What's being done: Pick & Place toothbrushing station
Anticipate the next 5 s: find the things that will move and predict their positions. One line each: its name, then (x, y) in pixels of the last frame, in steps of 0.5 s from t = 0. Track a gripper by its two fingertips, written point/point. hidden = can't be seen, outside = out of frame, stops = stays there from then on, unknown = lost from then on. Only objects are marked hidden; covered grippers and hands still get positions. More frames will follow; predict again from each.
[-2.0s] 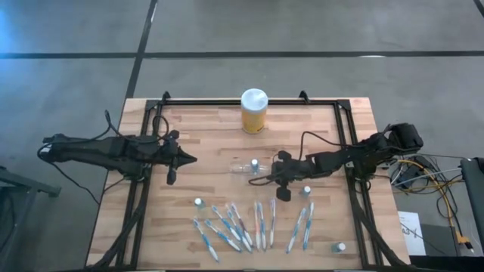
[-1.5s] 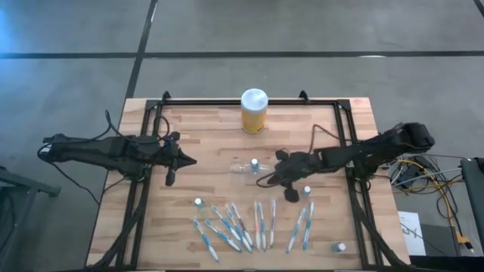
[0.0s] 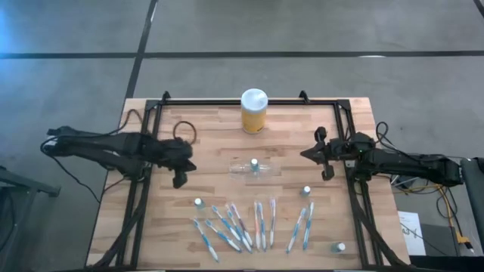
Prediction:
small bottle with white cap: (200, 204) hidden hidden hidden hidden hidden hidden hidden (228, 185) (252, 167) hidden
robot's left gripper: (196, 166)/(196, 167) (198, 176)/(199, 180) (193, 192)/(196, 202) (198, 193)/(201, 205) (198, 196)/(202, 207) (197, 196)/(201, 207) (200, 198)/(202, 207) (200, 200)/(201, 205) (227, 175)/(225, 180) (245, 163)/(242, 167) (251, 160)/(248, 164)

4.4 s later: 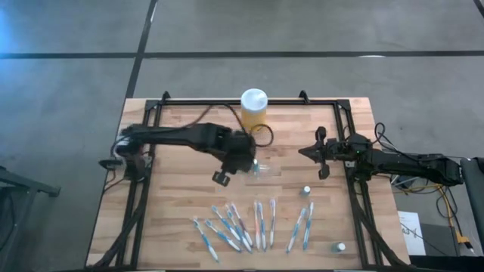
robot's left gripper: (241, 161)/(239, 166) (252, 161)/(249, 165) (250, 161)/(247, 165) (250, 162)/(247, 166) (250, 163)/(247, 167) (251, 160)/(247, 167) (241, 158)/(237, 165) (212, 158)/(211, 160) (196, 153)/(196, 153) stops
robot's right gripper: (298, 151)/(298, 151) (298, 152)/(298, 152) (298, 152)/(298, 152) (298, 152)/(298, 152) (298, 152)/(298, 152) (298, 152)/(298, 152) (298, 152)/(298, 152) (298, 152)/(298, 152) (298, 151)/(298, 151) (310, 148)/(310, 148) (322, 162)/(322, 162)

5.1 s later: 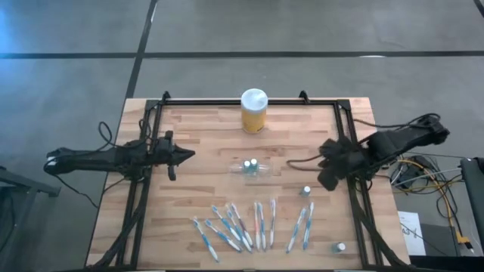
small bottle with white cap: (306, 192) hidden hidden hidden hidden hidden hidden hidden (277, 168) (252, 163) (244, 165)
robot's right gripper: (318, 165)/(318, 165) (304, 181)/(310, 174) (305, 189)/(313, 181) (304, 194)/(311, 187) (304, 193)/(311, 187) (304, 193)/(309, 188) (305, 192)/(308, 189) (300, 187)/(302, 183) (282, 168)/(283, 164) (262, 164)/(262, 160) (251, 164)/(251, 160)

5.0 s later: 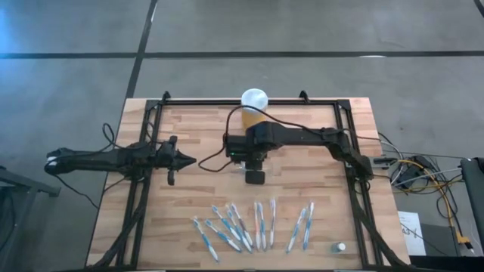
small bottle with white cap: (244, 165) hidden hidden hidden hidden hidden hidden hidden hidden hidden (249, 174)
robot's right gripper: (251, 164)/(251, 160) (252, 160)/(252, 156) (253, 164)/(254, 160) (251, 170)/(251, 166) (249, 171)/(249, 168) (249, 172)/(249, 168) (248, 173)/(248, 169) (248, 174)/(249, 170) (244, 175)/(244, 168) (246, 172)/(247, 164) (280, 154)/(281, 146)

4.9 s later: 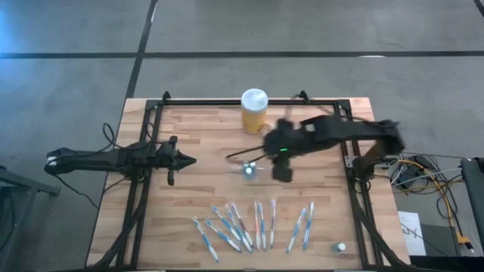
robot's right gripper: (269, 158)/(270, 150) (317, 159)/(319, 152) (321, 166)/(324, 161) (312, 193)/(315, 191) (316, 233)/(321, 230) (325, 254)/(335, 248) (335, 252)/(346, 248) (337, 250)/(348, 246) (338, 250)/(347, 246) (337, 248)/(343, 245) (337, 248)/(342, 245)

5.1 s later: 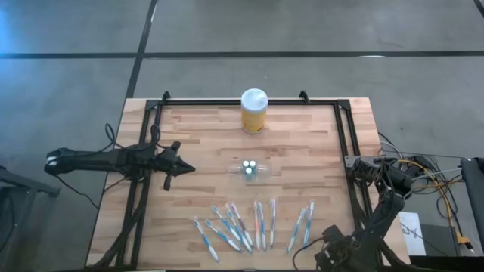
small bottle with white cap: hidden hidden (291, 199) (266, 170) hidden hidden hidden hidden hidden hidden hidden
robot's right gripper: (337, 248)/(342, 246) (329, 239)/(333, 237) (285, 193)/(288, 189) (263, 163)/(265, 159) (257, 165)/(260, 161) (256, 165)/(259, 162) (254, 167)/(257, 164) (254, 166)/(256, 163) stops

